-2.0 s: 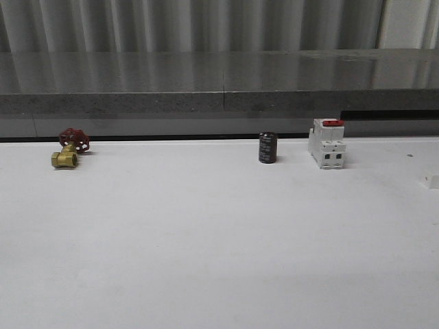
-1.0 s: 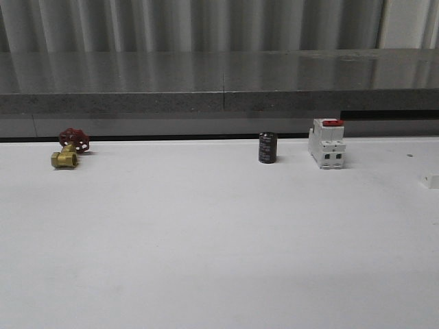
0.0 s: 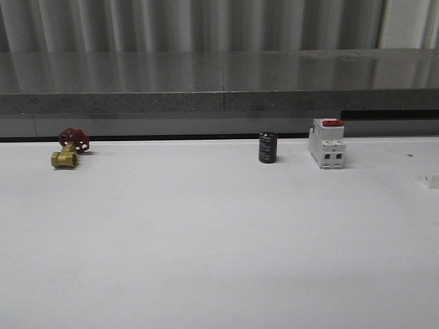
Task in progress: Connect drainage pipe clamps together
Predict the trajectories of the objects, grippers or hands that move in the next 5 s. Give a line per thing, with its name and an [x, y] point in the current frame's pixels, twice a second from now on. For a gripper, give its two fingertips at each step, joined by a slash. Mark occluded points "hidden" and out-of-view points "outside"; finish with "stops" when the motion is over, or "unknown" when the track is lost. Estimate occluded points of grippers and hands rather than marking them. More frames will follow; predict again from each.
white half-ring pipe clamp: hidden hidden hidden hidden hidden hidden [99, 161] [128, 195] [129, 201] [129, 207] [128, 215]
robot's left gripper: outside outside outside outside outside outside [83, 169]/[96, 167] [100, 210]/[112, 208] [101, 215]/[113, 213] [96, 216]/[117, 212] [82, 198]/[124, 191]

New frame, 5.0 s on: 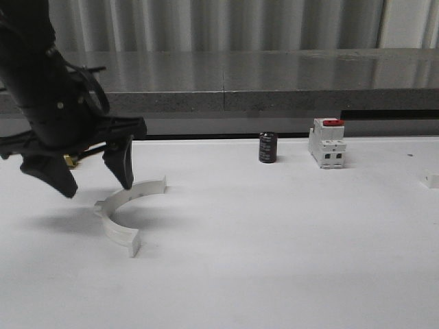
white half-ring pipe clamp: [432, 180] [432, 180] [432, 180] [432, 180] [432, 180] [432, 180] [432, 180] [432, 180] [432, 180] [431, 179] [394, 168]
robot's left gripper: [82, 198]/[124, 191] outside/[21, 55] outside outside stops

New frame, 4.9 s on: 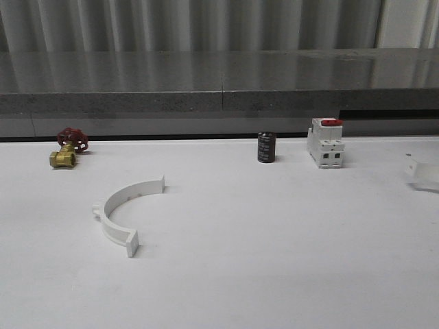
white half-ring pipe clamp: [425, 172] [267, 150] [239, 167] [211, 185] [187, 199] [175, 212] [169, 217] stops
robot's right gripper: outside [283, 152]/[299, 154] [220, 190]/[236, 191] [203, 194]/[218, 195] [205, 199]/[221, 201] [195, 216]/[211, 218] [189, 216]/[205, 218] [176, 211]/[214, 216] [179, 133]/[220, 134] [310, 38]/[363, 33] outside

